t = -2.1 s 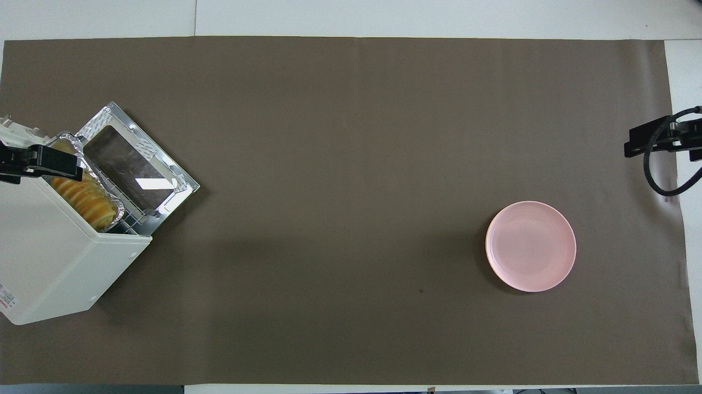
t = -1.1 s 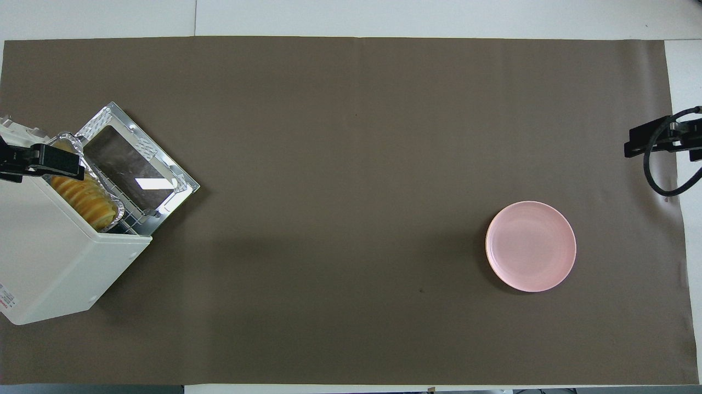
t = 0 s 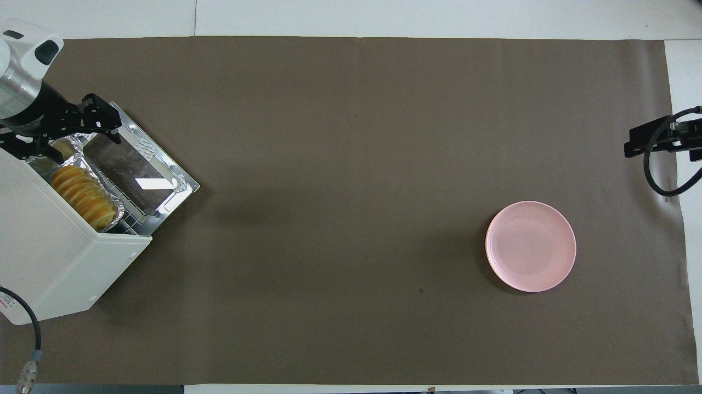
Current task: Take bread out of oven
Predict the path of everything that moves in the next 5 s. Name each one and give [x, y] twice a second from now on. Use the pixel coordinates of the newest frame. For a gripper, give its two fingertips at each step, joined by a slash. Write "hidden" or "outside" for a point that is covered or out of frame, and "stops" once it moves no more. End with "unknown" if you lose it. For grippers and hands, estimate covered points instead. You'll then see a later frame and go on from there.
aluminium foil tray: [79, 186] [79, 186] [79, 186] [79, 186] [79, 186] [79, 186] [79, 186] [81, 185] [93, 179] [132, 167] [201, 157]
golden ridged bread loaf: [83, 197] [83, 197] [83, 197] [83, 197] [83, 197] [83, 197] [83, 197] [85, 196] [99, 185] [144, 169] [216, 158]
robot's left gripper: [113, 139]/[59, 158] [138, 125]/[91, 147] [136, 143]/[93, 165] [133, 152]/[90, 174] [128, 159]/[87, 181] [129, 158]/[88, 180] [126, 165]/[92, 184] [122, 173]/[97, 187] [116, 176]/[115, 176] [168, 147]/[167, 148] [248, 144]/[247, 145]

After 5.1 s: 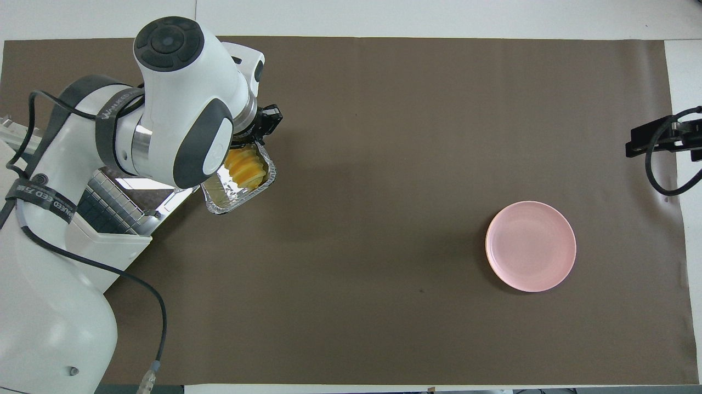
aluminium foil tray: [218, 154] [285, 153] [321, 172] [343, 198] [352, 201] [354, 201] [355, 203] stops
golden ridged bread loaf: [234, 155] [298, 158] [328, 178] [349, 205] [357, 209] stops
robot's left gripper: [258, 140]/[258, 140] [323, 148]/[322, 148] [350, 179]/[350, 179] [373, 212]/[372, 212] [382, 210]/[381, 210] [386, 214]/[385, 214] [397, 201]/[371, 202] [382, 154]/[340, 163] [267, 126]/[218, 131] [110, 125]/[53, 122] [88, 164]/[28, 161]
robot's right gripper: [693, 154]/[631, 150] [690, 155]/[629, 152] [679, 148]/[620, 145] [676, 135]/[617, 132] [658, 117]/[602, 115] [611, 119]/[561, 119] [611, 130]/[561, 130] [587, 129]/[538, 133] [497, 142]/[451, 157] [443, 156]/[401, 171] [419, 166]/[381, 177]

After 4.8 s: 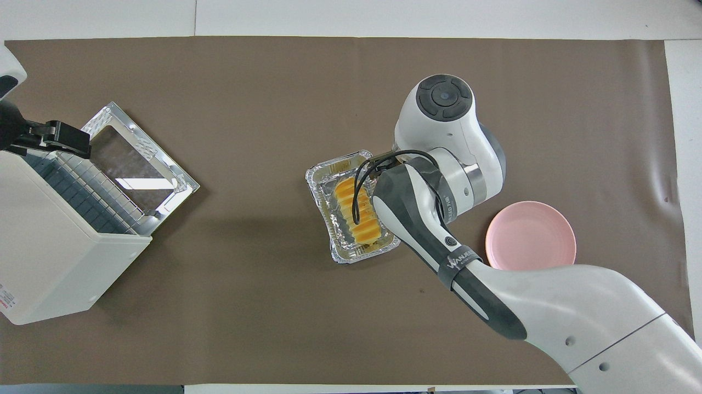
aluminium foil tray: [352, 207] [352, 207] [352, 207] [352, 207] [355, 205] [369, 189] [449, 140] [508, 134] [523, 140] stops
golden ridged bread loaf: [358, 211] [358, 211] [358, 211] [358, 211] [360, 209] [375, 194] [450, 145] [507, 140] [522, 145] stops
robot's left gripper: [84, 149]/[23, 147] [97, 178]/[41, 181] [101, 186]/[45, 193] [105, 186]/[49, 192] [103, 185]/[46, 192] stops
robot's right gripper: [422, 163]/[384, 174] [412, 170]/[374, 181] [407, 179]/[369, 188] [405, 186]/[371, 193] [386, 193]/[384, 194] [394, 183]/[393, 183] [473, 129]/[472, 129] [531, 126]/[530, 126] [546, 131]/[546, 131] [554, 127]/[540, 130] [548, 120]/[512, 128]

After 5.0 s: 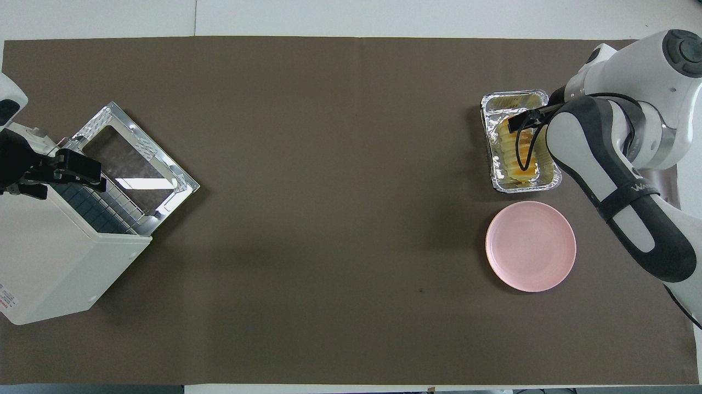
golden ridged bread loaf: [519, 148] [518, 148] [516, 148] [525, 145] [557, 171] [563, 220] [549, 237] [542, 237] [539, 239] [534, 242] [524, 243]
robot's right gripper: [549, 119]/[512, 127] [537, 135]/[502, 143] [524, 141]/[503, 146] [521, 141]/[518, 142] [558, 155]/[555, 156] [567, 217]/[564, 217] [552, 229]/[549, 230] [544, 230]/[541, 230] [540, 232]/[537, 233] [537, 235]/[534, 236] [532, 235]/[520, 237]

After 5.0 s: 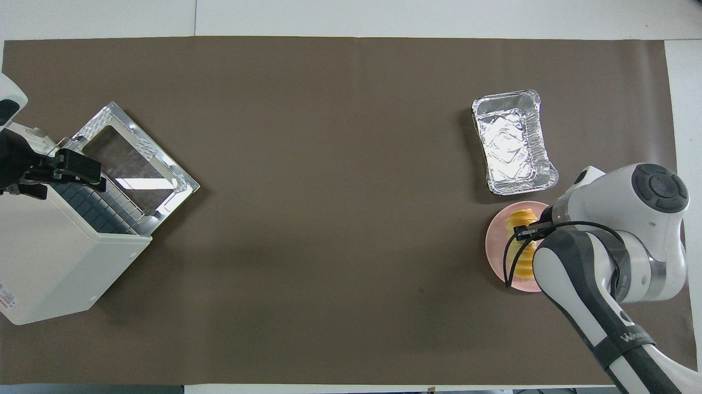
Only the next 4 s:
robot's right gripper: [531, 235]/[521, 237] [555, 216]/[515, 222] [611, 164]/[560, 171] [684, 142]/[620, 151] [673, 174]/[612, 183] [673, 175]/[611, 183] [673, 178]/[611, 181] stops

